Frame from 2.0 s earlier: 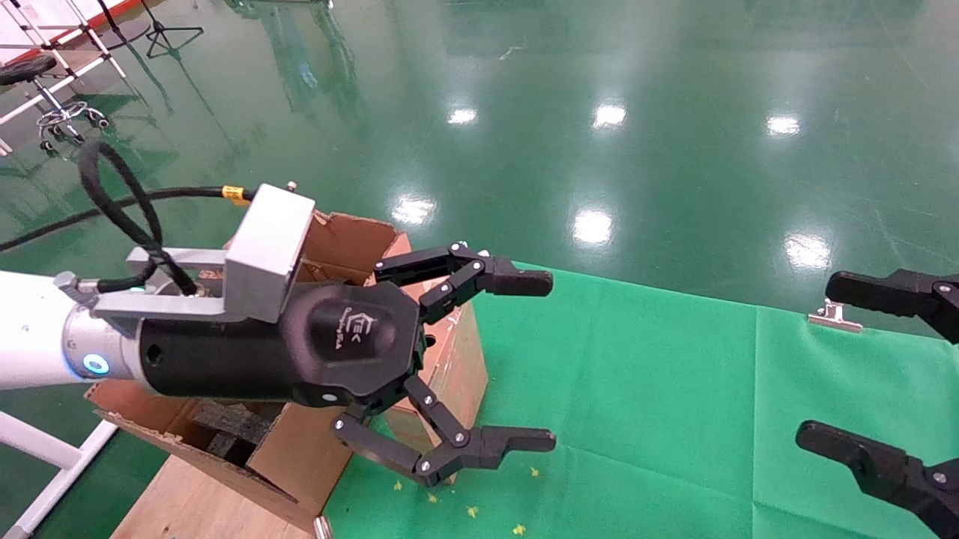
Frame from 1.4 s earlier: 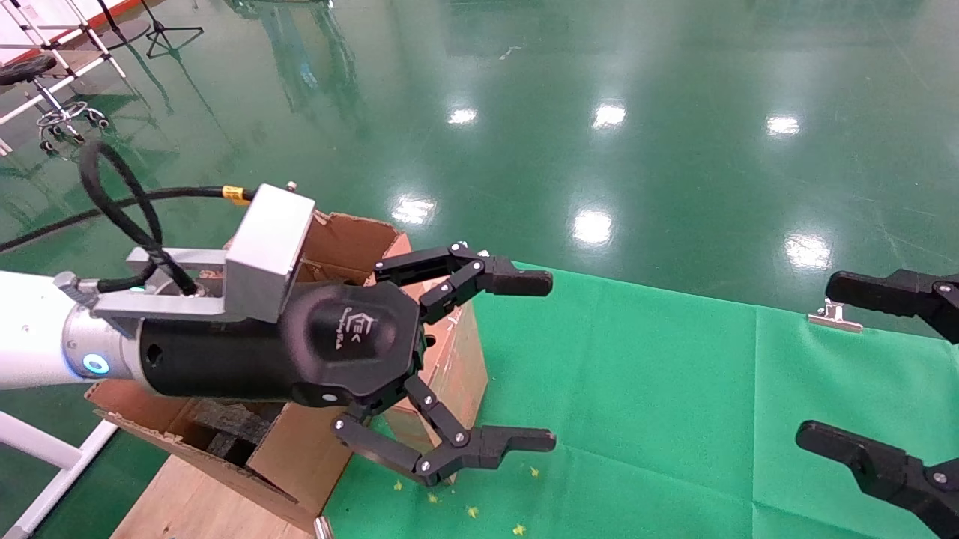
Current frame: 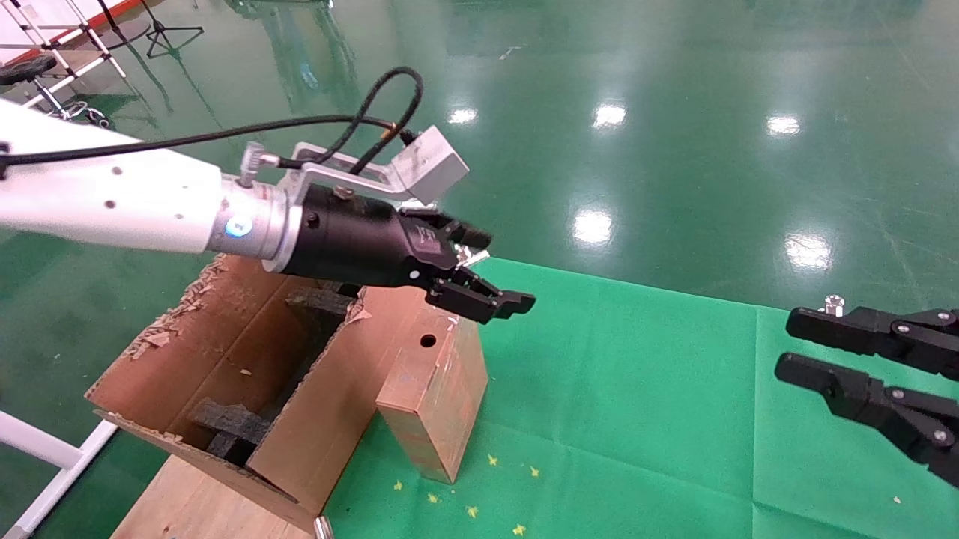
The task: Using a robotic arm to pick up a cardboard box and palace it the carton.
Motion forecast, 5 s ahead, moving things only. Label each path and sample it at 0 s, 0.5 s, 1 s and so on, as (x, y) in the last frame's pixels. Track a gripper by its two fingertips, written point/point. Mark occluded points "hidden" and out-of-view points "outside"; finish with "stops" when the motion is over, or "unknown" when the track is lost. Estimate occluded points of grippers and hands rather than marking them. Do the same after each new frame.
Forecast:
small brown cardboard box: (435, 382) (435, 382) (435, 382) (435, 382) (435, 382) (435, 382) (440, 332) (394, 235) (289, 196) (242, 297) (240, 314)
left gripper: (489, 241)/(532, 302) (445, 269)/(491, 310) (429, 287)/(469, 320) (415, 344)/(458, 376) (420, 350)/(463, 379) (427, 359)/(458, 376) (422, 303)/(451, 319) (366, 205)/(391, 220) (258, 168)/(279, 183) (218, 265)/(237, 282) (216, 283)/(237, 301)
right gripper: (788, 322)/(778, 367) (787, 337)/(782, 350) (787, 337)/(782, 350) (787, 337)/(782, 350) (788, 331)/(779, 353) (796, 308)/(778, 382) (816, 294)/(790, 412) (829, 285)/(798, 431) stops

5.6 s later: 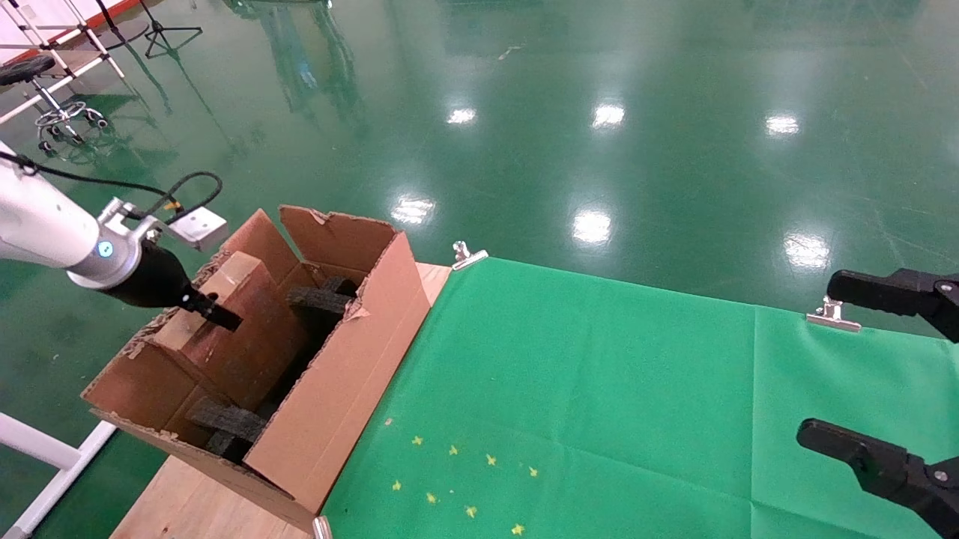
small brown cardboard box: (237, 334) (237, 343) (237, 352) (258, 366) (283, 380) stops
left gripper: (214, 305)/(237, 323) (212, 316)/(235, 335) (209, 327)/(233, 347) (211, 298)/(243, 327) (250, 249)/(289, 277) (314, 244)/(353, 278) (392, 251)/(427, 296) (470, 258)/(498, 324) (525, 269)/(539, 382) (551, 285)/(554, 444) (551, 286)/(554, 449)

